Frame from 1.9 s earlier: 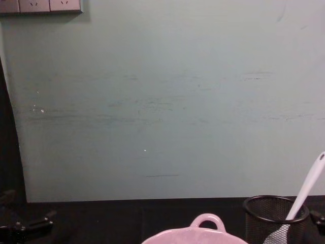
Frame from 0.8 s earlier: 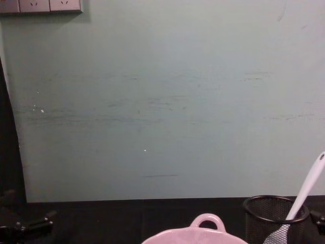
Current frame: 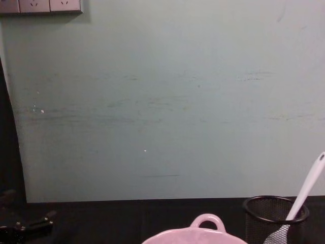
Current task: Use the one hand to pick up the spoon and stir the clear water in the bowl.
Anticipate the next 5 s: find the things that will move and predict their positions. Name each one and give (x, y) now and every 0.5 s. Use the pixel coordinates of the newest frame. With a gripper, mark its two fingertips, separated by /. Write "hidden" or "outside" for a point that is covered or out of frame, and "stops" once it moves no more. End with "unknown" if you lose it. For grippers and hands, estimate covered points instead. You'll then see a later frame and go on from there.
white silicone spatula: (292, 213) (292, 213) (292, 213) (292, 213) (294, 202) (280, 160) (280, 155) (276, 147) (260, 125) (221, 150) (184, 192)
robot's right gripper: outside (305, 159)/outside (301, 160)/(322, 175) (306, 161)/(316, 168) (303, 149)/(308, 150) (280, 102)/(285, 102) (277, 93)/(282, 92) (277, 94)/(282, 93) (267, 65)/(272, 64) (208, 73)/(212, 72) (168, 141)/(173, 139)

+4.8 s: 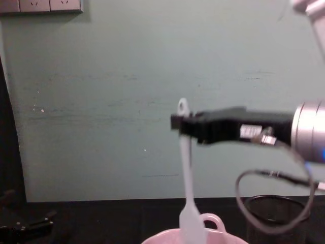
white silicone spatula: (188, 184) (178, 205) (189, 209) (212, 204) (202, 212) (171, 214) (186, 204) (207, 204) (208, 212) (202, 209) (195, 206)
robot's right gripper: (174, 122)/(179, 120) (168, 148)/(173, 146) (161, 151)/(166, 150) (206, 139)/(211, 138) (195, 154)/(200, 152) (153, 153)/(158, 151) (172, 145)/(177, 144) (211, 138)/(216, 137) (187, 155)/(192, 153) (152, 157)/(157, 155) (169, 152)/(174, 151)

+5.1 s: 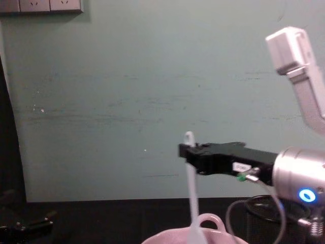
white silicone spatula: (194, 205) (220, 203) (196, 214) (172, 220) (183, 210) (202, 209) (196, 213) (169, 217) (173, 213) (188, 216) (202, 220)
robot's right gripper: (183, 149)/(188, 147) (216, 141)/(221, 140) (182, 161)/(187, 159) (153, 158)/(159, 156) (169, 153)/(174, 152) (203, 145)/(208, 144) (183, 154)/(188, 152) (150, 155)/(155, 152) (167, 150)/(172, 149) (216, 141)/(221, 140) (187, 162)/(192, 160)

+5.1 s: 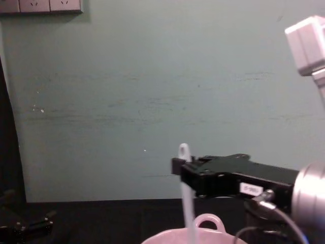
white silicone spatula: (189, 223) (160, 219) (196, 205) (179, 210) (162, 215) (158, 218) (171, 218) (185, 218) (176, 216) (174, 174) (205, 112)
robot's right gripper: (177, 164)/(183, 162) (147, 159)/(153, 157) (183, 149)/(188, 147) (207, 149)/(212, 147) (154, 160)/(159, 158) (143, 151)/(148, 149) (191, 143)/(196, 141) (205, 145)/(210, 143) (148, 159)/(154, 156) (155, 119)/(161, 117) (198, 36)/(204, 35)

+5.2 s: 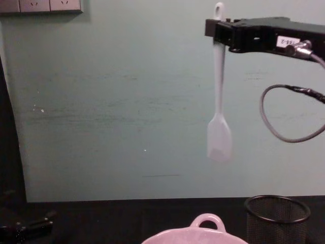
white silicone spatula: (219, 88) (261, 111) (278, 166) (281, 190) (283, 200) (290, 210) stops
robot's right gripper: (211, 27)/(216, 25) (251, 58)/(256, 56) (270, 108)/(275, 107) (282, 137)/(286, 137) (290, 146)/(295, 148) (300, 153)/(314, 160) (312, 177)/outside outside outside outside outside

